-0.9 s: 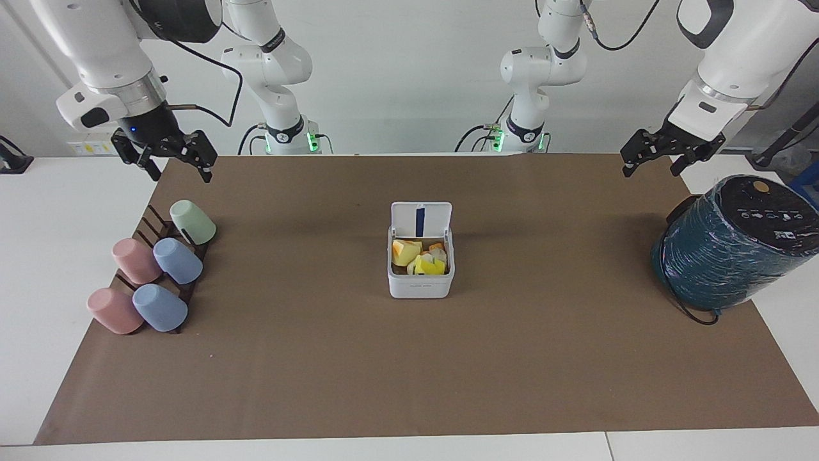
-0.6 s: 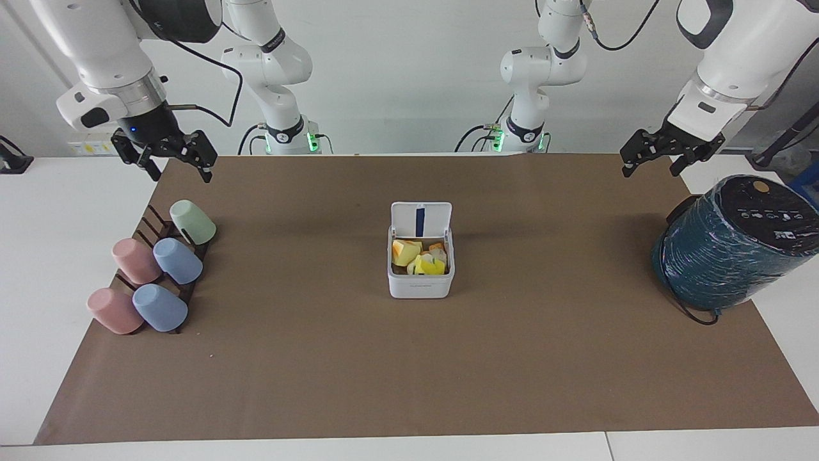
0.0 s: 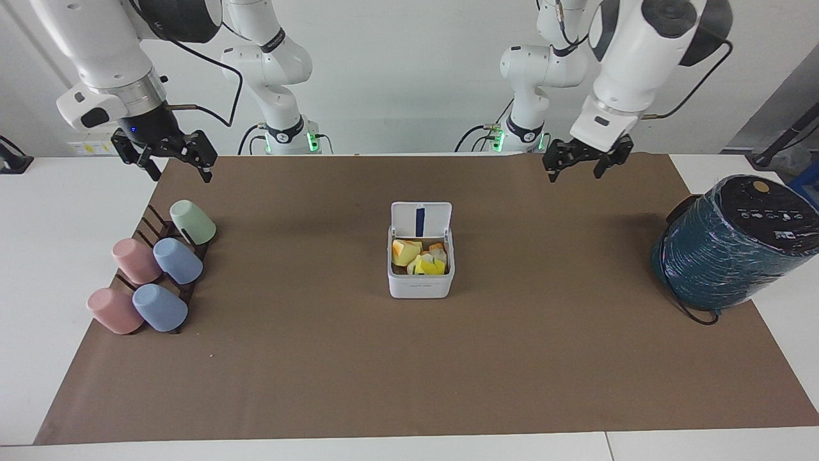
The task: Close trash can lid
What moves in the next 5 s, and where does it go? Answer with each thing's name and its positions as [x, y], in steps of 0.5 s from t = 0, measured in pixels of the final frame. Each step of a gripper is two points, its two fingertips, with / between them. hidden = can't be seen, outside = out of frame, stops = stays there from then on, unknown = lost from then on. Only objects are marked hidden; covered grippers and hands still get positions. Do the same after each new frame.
white trash can lid: [421, 220] [421, 220] [421, 220] [421, 220] [420, 234] [420, 246] stops
robot's left gripper: [553, 179]/[594, 175] [490, 180]/[516, 176] [448, 186]/[455, 185] [423, 209]/[428, 209] [429, 235]/[433, 235] [423, 261]/[427, 260] [420, 268]/[424, 267] [422, 266]/[427, 264] [481, 252]/[486, 250] [573, 232]/[582, 232] [626, 211]/[641, 210]

